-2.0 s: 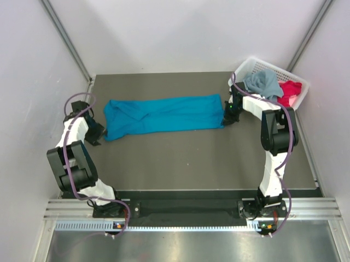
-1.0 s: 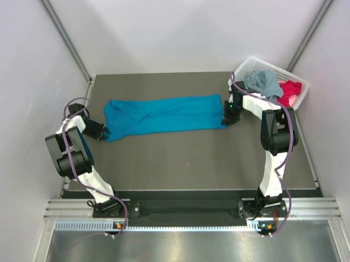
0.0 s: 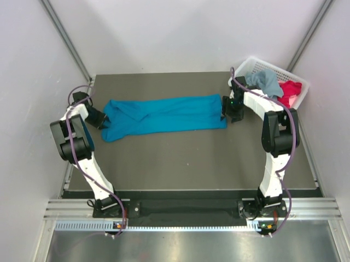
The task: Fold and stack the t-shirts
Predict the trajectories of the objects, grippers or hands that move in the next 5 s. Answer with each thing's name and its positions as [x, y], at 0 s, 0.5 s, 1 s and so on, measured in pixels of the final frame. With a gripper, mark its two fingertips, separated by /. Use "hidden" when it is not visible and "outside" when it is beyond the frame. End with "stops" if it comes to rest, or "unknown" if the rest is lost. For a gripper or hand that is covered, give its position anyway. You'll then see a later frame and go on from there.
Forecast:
robot's left gripper: [107, 127]/[109, 123] [107, 107]/[110, 101] [109, 101]/[112, 96] [110, 102]/[112, 98] [111, 103]/[111, 103] [108, 108]/[109, 107] [105, 111]/[110, 104] [114, 109]/[119, 102] [122, 110]/[125, 107] [125, 108]/[127, 106] [121, 107]/[121, 106]
robot's right gripper: [221, 120]/[231, 122] [222, 121]/[232, 123] [209, 109]/[220, 111] [207, 107]/[217, 108] [208, 109]/[217, 110] [207, 109]/[217, 110] stops

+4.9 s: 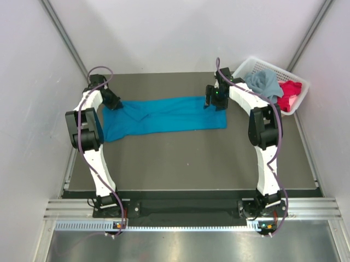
teal t-shirt: [164, 116] [164, 116] [164, 116] [164, 116] [164, 116] [164, 116] [163, 117] [162, 125] [161, 129] stops
robot's left gripper: [122, 107]/[123, 106] [117, 113]/[120, 110] [112, 118]/[119, 110] [109, 143]/[115, 132] [109, 146]/[114, 135] [110, 145]/[114, 137] [109, 134]/[109, 134] [106, 114]/[106, 114] [99, 134]/[108, 123] [109, 138]/[118, 125] [106, 125]/[112, 114]
robot's right gripper: [205, 108]/[215, 110] [205, 109]/[215, 110] [208, 109]/[220, 111] [218, 125]/[233, 126] [219, 125]/[231, 129] [220, 125]/[226, 128] [222, 127]/[222, 127] [203, 159]/[203, 159] [190, 158]/[200, 153] [210, 138]/[224, 138] [211, 138]/[223, 138]

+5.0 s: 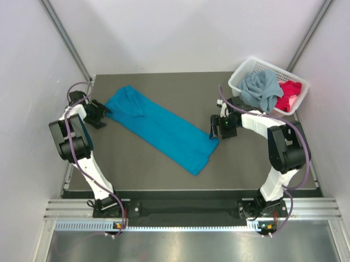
teal t-shirt: [161, 129] [161, 129] [159, 131] [158, 133] [156, 135] [156, 135] [156, 135] [156, 137] stops
robot's left gripper: [106, 124]/[112, 113] [109, 110]/[110, 108] [117, 97]/[117, 97] [114, 102]/[119, 94] [130, 139]/[140, 130] [148, 180]/[158, 173] [154, 187]/[160, 182] [153, 190]/[153, 190] [150, 190]/[158, 183] [140, 148]/[149, 140] [112, 126]/[119, 116]
robot's right gripper: [211, 138]/[222, 138] [214, 142]/[215, 142] [207, 162]/[207, 162] [187, 169]/[190, 168] [190, 166]/[198, 164] [191, 172]/[198, 170] [189, 175]/[194, 174] [197, 175]/[197, 175] [194, 174]/[198, 173] [181, 147]/[191, 144] [163, 100]/[173, 100]

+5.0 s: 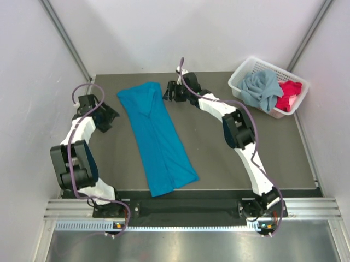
teal t-shirt: [156, 138] [156, 138] [156, 138] [160, 134] [165, 131] stops
robot's left gripper: [112, 126]/[119, 116] [111, 115]/[117, 105] [114, 112]/[118, 103] [114, 111]/[118, 102] [123, 110]/[127, 100] [135, 138]/[143, 130] [144, 168]/[153, 160] [143, 181]/[151, 174] [145, 184]/[150, 179] [146, 184]/[149, 181] [147, 184]/[148, 182]
robot's right gripper: [163, 99]/[172, 99] [158, 97]/[164, 98] [159, 96]/[161, 97] [170, 92]/[170, 92] [183, 92]/[184, 92] [191, 104]/[198, 105] [191, 164]/[198, 164] [190, 174]/[195, 173] [190, 177]/[194, 176] [188, 177]/[193, 177] [191, 177]/[195, 178]

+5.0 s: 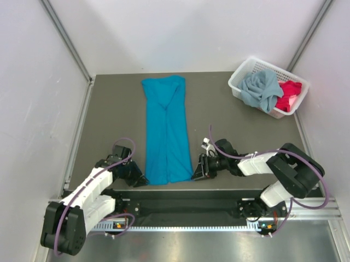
teal t-shirt: [167, 129] [167, 129] [167, 129] [167, 129] [167, 129] [169, 130] [167, 121] [166, 114] [166, 110] stops
robot's left gripper: [147, 184]/[148, 182] [147, 184]/[148, 182] [148, 184]/[149, 183] [148, 184]/[149, 183] [148, 184]/[149, 183] [147, 181]/[147, 181] [150, 163]/[150, 163] [148, 123]/[148, 123] [150, 114]/[150, 114] [150, 113]/[150, 113] [147, 111]/[147, 111]
robot's right gripper: [191, 177]/[195, 178] [193, 175]/[196, 176] [192, 171]/[194, 172] [191, 173]/[193, 173] [189, 177]/[190, 177] [196, 177]/[196, 177] [189, 160]/[189, 160] [182, 125]/[182, 125] [182, 117]/[182, 117] [183, 112]/[183, 112] [183, 112]/[183, 112]

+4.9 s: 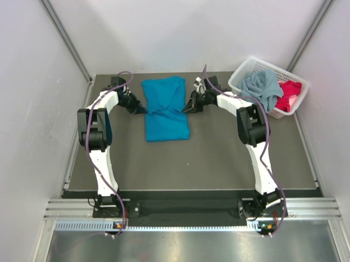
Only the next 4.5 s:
robot's left gripper: [148, 112]/[148, 112] [148, 108]/[148, 108] [145, 106]/[149, 101] [156, 117]/[158, 115] [156, 136]/[157, 135] [146, 138]/[152, 133] [146, 146]/[152, 138] [146, 145]/[150, 139] [148, 141]/[151, 137] [149, 139]/[149, 139]
robot's right gripper: [182, 113]/[182, 113] [184, 104]/[184, 104] [186, 101]/[188, 104] [187, 109]/[189, 110] [186, 134]/[186, 134] [190, 132]/[195, 133] [190, 136]/[195, 139] [186, 136]/[191, 139] [185, 136]/[190, 139] [187, 136]/[187, 137]

